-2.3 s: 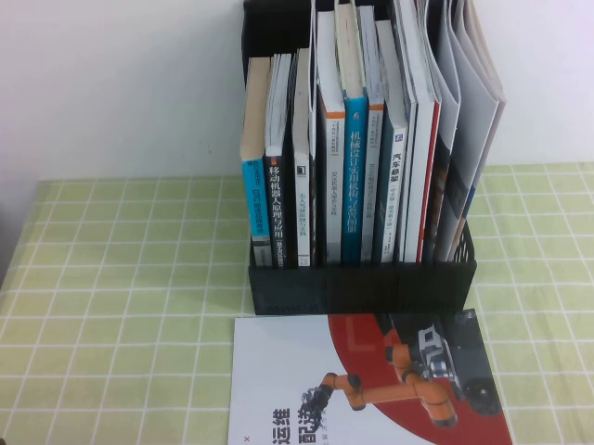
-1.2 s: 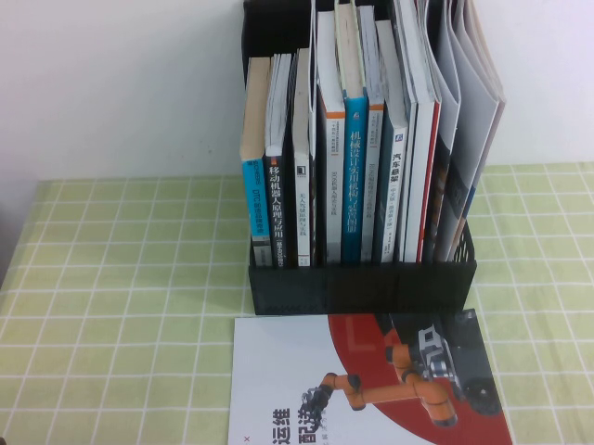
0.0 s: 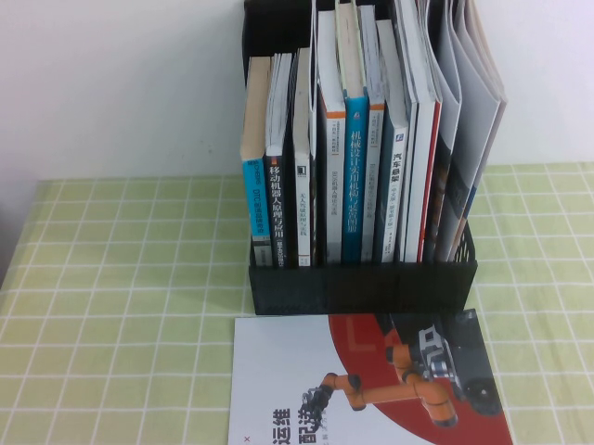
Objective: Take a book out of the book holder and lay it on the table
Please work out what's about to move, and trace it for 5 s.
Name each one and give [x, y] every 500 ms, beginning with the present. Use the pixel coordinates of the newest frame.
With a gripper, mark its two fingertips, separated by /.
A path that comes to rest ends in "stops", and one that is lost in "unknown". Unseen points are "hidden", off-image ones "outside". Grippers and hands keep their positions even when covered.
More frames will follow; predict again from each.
thin white booklet with a desert photo cover: [468, 132] [468, 132] [468, 132] [468, 132] [468, 132] [467, 132] [465, 131] [463, 131] [462, 131] [467, 131] [482, 132]
robot's left gripper: outside outside outside [310, 127]/[310, 127] [471, 54]/[471, 54] [499, 80]/[499, 80] [485, 73]/[485, 73] [485, 71]/[485, 71] stops
robot's right gripper: outside outside outside outside [572, 183]/[590, 176] [515, 170]/[536, 160] [494, 145]/[513, 135] [493, 131]/[513, 121] [494, 107]/[513, 95] [503, 103]/[523, 91] [489, 134]/[507, 126]

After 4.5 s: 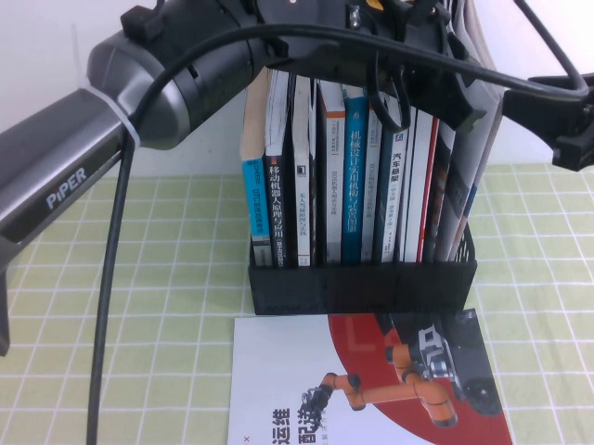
thin white booklet with a desert photo cover: [467, 131] [482, 132] [501, 126] [527, 82] [523, 56] [466, 200] [345, 284] [353, 338] [360, 392] [359, 408] [359, 408]
robot's left gripper: [481, 69]/[481, 70] [481, 69]/[481, 69] [482, 71]/[482, 71] [446, 39]/[446, 39] [259, 71]/[259, 71] [26, 315]/[26, 315] [14, 366]/[14, 366] [14, 368]/[14, 368] [10, 378]/[10, 378] outside outside
robot's right gripper: [503, 103]/[523, 91] [489, 134]/[507, 126] [473, 178]/[477, 177] [581, 29]/[582, 28] outside [488, 141]/[488, 139] [329, 285]/[329, 284] outside/[325, 435] [384, 440]/[397, 390] [307, 254]/[308, 243] outside

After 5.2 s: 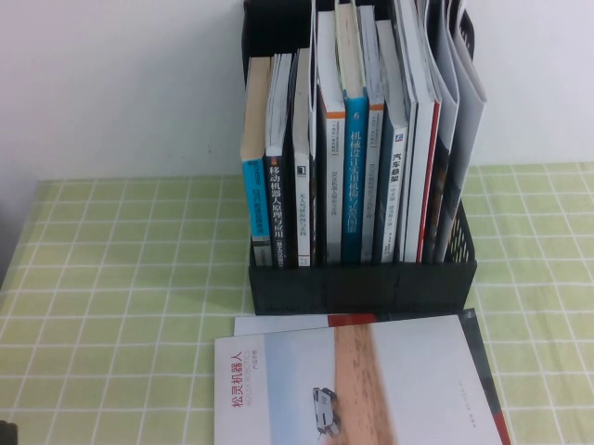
robot's left gripper: [13, 435]/[13, 435] [37, 415]/[37, 415] [37, 415]/[37, 415] outside outside outside outside stops

